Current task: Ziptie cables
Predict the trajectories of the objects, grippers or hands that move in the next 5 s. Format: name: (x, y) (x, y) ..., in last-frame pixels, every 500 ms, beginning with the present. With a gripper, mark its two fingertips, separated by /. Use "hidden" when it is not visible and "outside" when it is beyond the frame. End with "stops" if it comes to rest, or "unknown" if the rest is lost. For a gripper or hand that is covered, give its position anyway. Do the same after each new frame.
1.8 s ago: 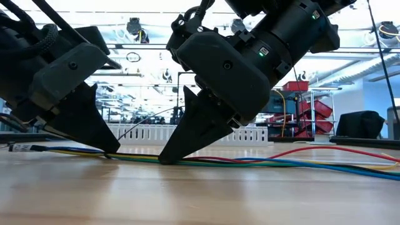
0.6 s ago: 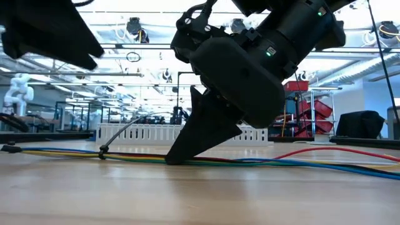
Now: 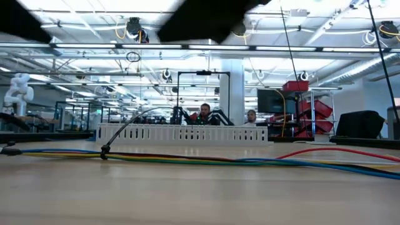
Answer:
black zip tie: hidden hidden hidden hidden hidden hidden hidden hidden (119, 34) (223, 44) (245, 66)
robot's left gripper: (47, 39)/(36, 26) outside/(2, 106) outside/(11, 137) (2, 141)/(19, 145) (19, 148)/(24, 149) (18, 148)/(21, 149) (71, 89)/(71, 89) outside outside outside outside
robot's right gripper: (159, 35)/(162, 43) (139, 94)/(142, 98) (157, 104)/(156, 107) (151, 96)/(150, 100) (155, 101)/(154, 104) (157, 104)/(156, 107) (174, 64)/(172, 68) outside (310, 25)/(308, 28) outside outside

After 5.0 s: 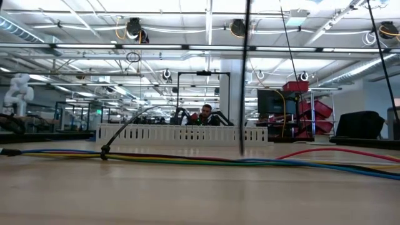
black zip tie: (245, 66) (228, 68) (232, 66) (255, 60) (278, 56) (267, 56) (249, 66) (252, 66) (251, 66) (252, 70) (244, 69)
robot's right gripper: outside outside outside outside outside outside outside outside outside (215, 1)/(215, 1) (213, 13)/(213, 13)

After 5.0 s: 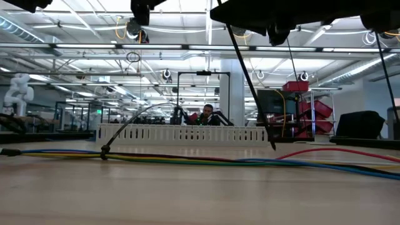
black zip tie: (244, 69) (252, 61) (252, 64) (252, 67) (252, 69) (255, 69) (229, 75) (214, 88) (218, 106) (223, 132) (226, 148)
robot's left gripper: outside (193, 18)/(200, 8) outside outside outside outside outside (213, 22)/(213, 22) (224, 39)/(224, 39) (229, 53)/(229, 53) (230, 85)/(230, 85)
robot's right gripper: (213, 13)/(213, 13) outside (215, 6)/(215, 6) (215, 6)/(215, 6) (215, 8)/(215, 8) (218, 8)/(218, 9) outside outside outside outside (364, 59)/(334, 67)

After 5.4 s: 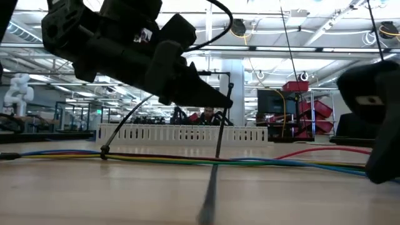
multicolored cable bundle: (209, 161) (209, 161) (209, 161) (209, 161) (209, 161) (209, 161) (209, 158) (210, 157) (210, 163) (209, 170) (205, 170)
black zip tie: (218, 153) (211, 142) (204, 148) (204, 148) (200, 148) (197, 148) (200, 147) (208, 148) (233, 156) (241, 167) (265, 160)
fastened black zip tie: (124, 121) (124, 121) (124, 121) (124, 121) (124, 121) (124, 121) (123, 121) (124, 121) (126, 124) (124, 129) (114, 127)
robot's left gripper: (231, 103)/(231, 103) (220, 95)/(220, 95) (209, 93)/(209, 93) (207, 92)/(207, 92) (207, 92)/(207, 92) (207, 92)/(207, 92) (207, 91)/(207, 91) (206, 86)/(206, 86) (247, 93)/(247, 93) (304, 60)/(304, 60) (268, 77)/(268, 77)
robot's right gripper: outside/(371, 181) (283, 177)/(261, 151) (298, 194)/(268, 165) outside/(284, 192) (269, 224)/(243, 192) (251, 200)/(243, 188) (265, 144)/(265, 144) (271, 110)/(271, 110) outside outside outside/(399, 87)

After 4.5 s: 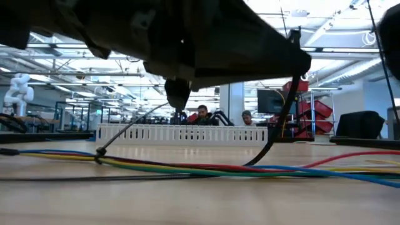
multicolored cable bundle: (209, 170) (205, 170) (203, 171) (203, 173) (203, 174) (201, 176) (200, 175) (200, 175) (200, 175) (200, 173) (200, 168)
black zip tie: (241, 167) (265, 160) (284, 156) (296, 155) (301, 157) (298, 160) (292, 161) (290, 161) (289, 161) (288, 157) (280, 146)
fastened black zip tie: (124, 129) (114, 127) (109, 126) (109, 124) (109, 122) (104, 123) (101, 124) (101, 124) (101, 124) (100, 123) (97, 121)
robot's left gripper: (304, 60)/(304, 60) (268, 77)/(268, 77) (258, 90)/(258, 90) (285, 90)/(285, 90) (297, 90)/(297, 90) (297, 89)/(297, 89) (287, 90)/(287, 90) (283, 90)/(283, 90) (282, 90)/(282, 90) (281, 90)/(281, 90) (266, 70)/(266, 70)
robot's right gripper: outside outside/(399, 87) outside/(390, 110) outside outside outside outside outside outside outside outside

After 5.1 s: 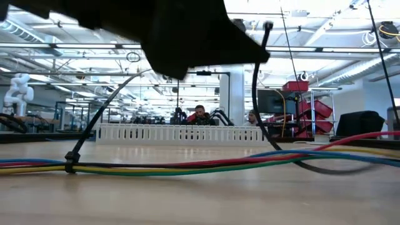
black zip tie: (276, 144) (276, 109) (284, 94) (265, 100) (263, 100) (260, 101) (254, 105) (247, 108) (245, 109) stops
fastened black zip tie: (95, 119) (88, 121) (81, 118) (78, 118) stops
robot's left gripper: (265, 53)/(265, 53) (266, 35)/(266, 35) (261, 43)/(261, 43) (257, 56)/(257, 56) (255, 54)/(255, 54) (254, 54)/(254, 54) (250, 67)/(250, 67) stops
robot's right gripper: outside (306, 71)/(306, 71) (315, 42)/(315, 42) (281, 63)/(281, 63) (280, 65)/(280, 65) (269, 68)/(269, 68) (263, 58)/(263, 58) (250, 35)/(250, 35) outside (268, 30)/(262, 55) (258, 29)/(251, 52)

